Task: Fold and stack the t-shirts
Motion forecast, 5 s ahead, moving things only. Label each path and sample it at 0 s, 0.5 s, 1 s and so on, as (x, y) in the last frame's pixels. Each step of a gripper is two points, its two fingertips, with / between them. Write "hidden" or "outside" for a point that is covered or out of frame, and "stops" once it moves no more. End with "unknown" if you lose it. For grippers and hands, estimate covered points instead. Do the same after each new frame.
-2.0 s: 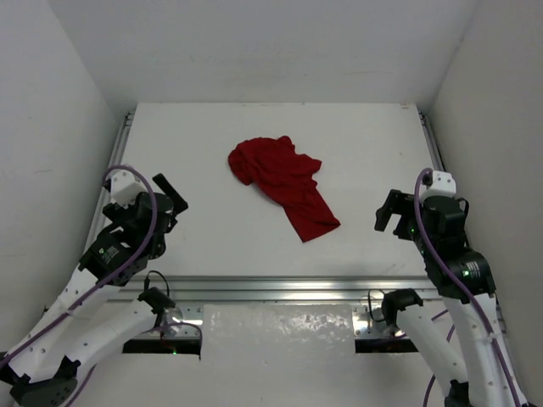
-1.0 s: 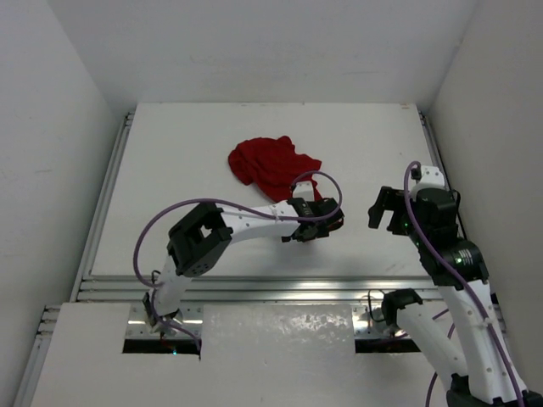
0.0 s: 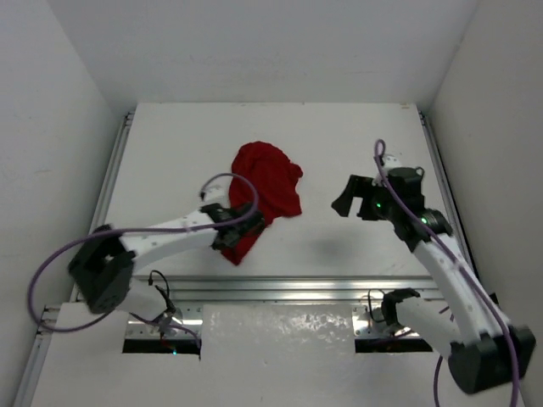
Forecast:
red t-shirt: (260, 193) (255, 197) (252, 198) (263, 196) (282, 191) (288, 184) (282, 181) (278, 180) (293, 81) (301, 135) (293, 166)
robot's left gripper: (220, 239)/(220, 239) (212, 239)/(212, 239) (212, 237)/(212, 237) (184, 136)/(184, 136) (138, 114)/(138, 114) (135, 109)/(135, 109) (131, 89)/(131, 89) (197, 77)/(197, 77) (181, 24)/(181, 24) (129, 53)/(129, 53) (187, 88)/(187, 88)
robot's right gripper: (333, 204)/(359, 206) (275, 230)/(291, 237) (278, 224)/(278, 224) (341, 158)/(341, 158) (434, 141)/(434, 141) (473, 135)/(473, 135) (445, 91)/(445, 91) (364, 78)/(364, 78) (404, 28)/(404, 28) (492, 56)/(492, 56) (414, 46)/(414, 46)

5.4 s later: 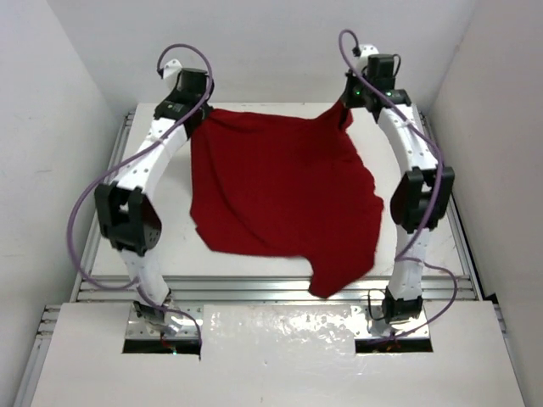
red t-shirt: (286, 190) (279, 179) (277, 174) (281, 188) stops
robot's left gripper: (196, 109)/(196, 109) (199, 117)/(199, 117) (185, 108)/(185, 108) (175, 153)/(175, 153) (175, 162)/(175, 162) stops
robot's right gripper: (342, 97)/(342, 97) (327, 99)/(327, 99) (327, 96)/(327, 96) (297, 175)/(308, 174) (328, 176)/(342, 179) (333, 163)/(342, 163) (336, 163)/(336, 163) (343, 146)/(343, 146) (340, 153)/(348, 153) (342, 163)/(349, 163) (342, 163)/(352, 163)

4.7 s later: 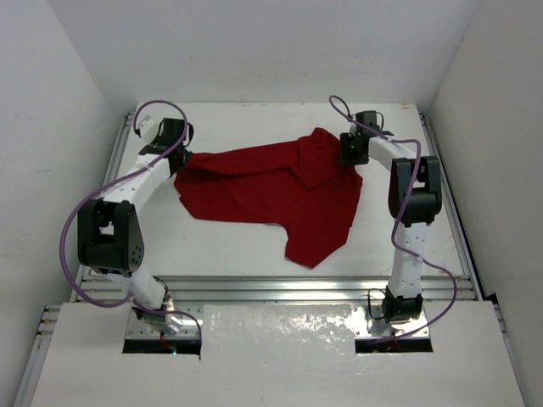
red t-shirt: (282, 192) (282, 192) (282, 192) (282, 192) (279, 189) (275, 190) (273, 192) (285, 206) (283, 202) (280, 197) (276, 188)
robot's left gripper: (179, 161)/(179, 161) (179, 161)/(179, 161) (180, 161)/(180, 161) (180, 161)/(180, 161) (179, 143)/(179, 143) (131, 59)/(131, 59) (72, 83)/(72, 83) (163, 83)/(163, 83) (201, 116)/(201, 116) (200, 109)/(200, 109) (186, 118)/(186, 118)
robot's right gripper: (342, 163)/(351, 163) (339, 157)/(348, 156) (339, 160)/(346, 159) (343, 161)/(345, 161) (350, 149)/(350, 149) (438, 79)/(438, 79) (539, 116)/(539, 116) (443, 40)/(443, 40) (362, 103)/(362, 103) (346, 95)/(346, 95) (361, 83)/(361, 83)

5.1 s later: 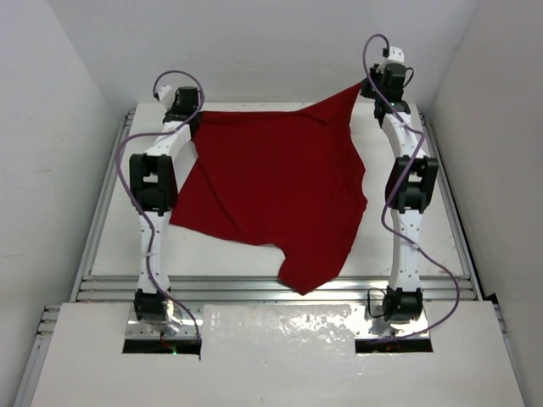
red t-shirt: (276, 187) (275, 180) (273, 154) (272, 128) (332, 161) (285, 212) (270, 189) (267, 184) (265, 183) (263, 194) (262, 195)
robot's left gripper: (187, 116)/(187, 116) (177, 117)/(177, 117) (163, 99)/(163, 99) (151, 51)/(151, 51) (128, 99)/(128, 99) (171, 112)/(171, 112) (191, 114)/(191, 114) (193, 121)/(193, 121) (185, 118)/(185, 118) (185, 136)/(185, 136) (176, 131)/(176, 131)
robot's right gripper: (361, 80)/(361, 80) (347, 86)/(347, 86) (347, 100)/(347, 100) (400, 49)/(400, 49) (516, 111)/(516, 111) (396, 35)/(396, 35) (342, 87)/(342, 87) (335, 97)/(335, 97) (342, 115)/(342, 115) (335, 158)/(335, 158) (341, 169)/(341, 169)

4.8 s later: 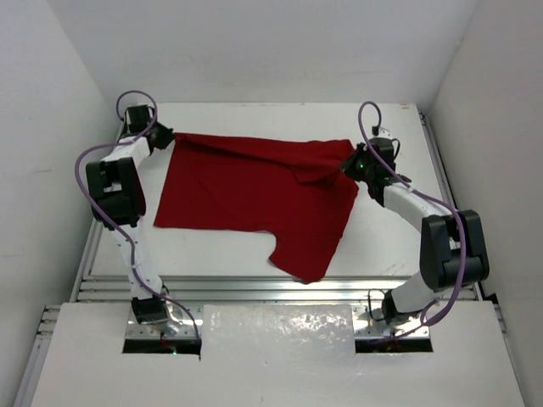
robot's left gripper: (176, 135)/(176, 135) (179, 140)/(179, 140) (163, 159)/(177, 140) (164, 128)/(180, 112) (178, 135)/(185, 129) (176, 135)/(181, 132) (179, 136)/(182, 134) (178, 134)/(183, 131) (181, 132)/(181, 132) (164, 138)/(164, 138) (165, 136)/(165, 136)
robot's right gripper: (340, 164)/(340, 164) (340, 175)/(342, 176) (341, 147)/(357, 155) (339, 141)/(349, 145) (340, 141)/(340, 141) (340, 140)/(340, 140) (338, 142)/(338, 142) (339, 142)/(339, 142) (339, 144)/(339, 144) (347, 131)/(347, 131) (343, 150)/(343, 150)

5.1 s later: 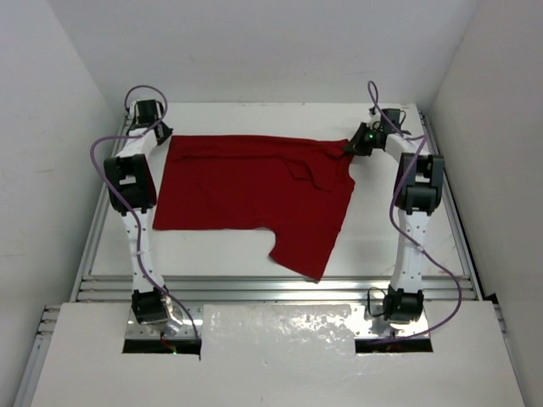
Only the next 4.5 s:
robot's left gripper: (164, 136)/(166, 135) (141, 119)/(160, 100) (173, 156)/(187, 142) (174, 163)/(186, 152) (174, 158)/(177, 155) (176, 154)/(176, 154) (168, 147)/(168, 147) (169, 153)/(169, 153) stops
robot's right gripper: (343, 150)/(344, 150) (345, 113)/(365, 119) (317, 170)/(336, 172) (317, 171)/(336, 172) (317, 170)/(335, 171) (316, 171)/(334, 172) (315, 173)/(333, 174) (319, 168)/(335, 168) (295, 182)/(308, 178) (294, 173)/(300, 171)

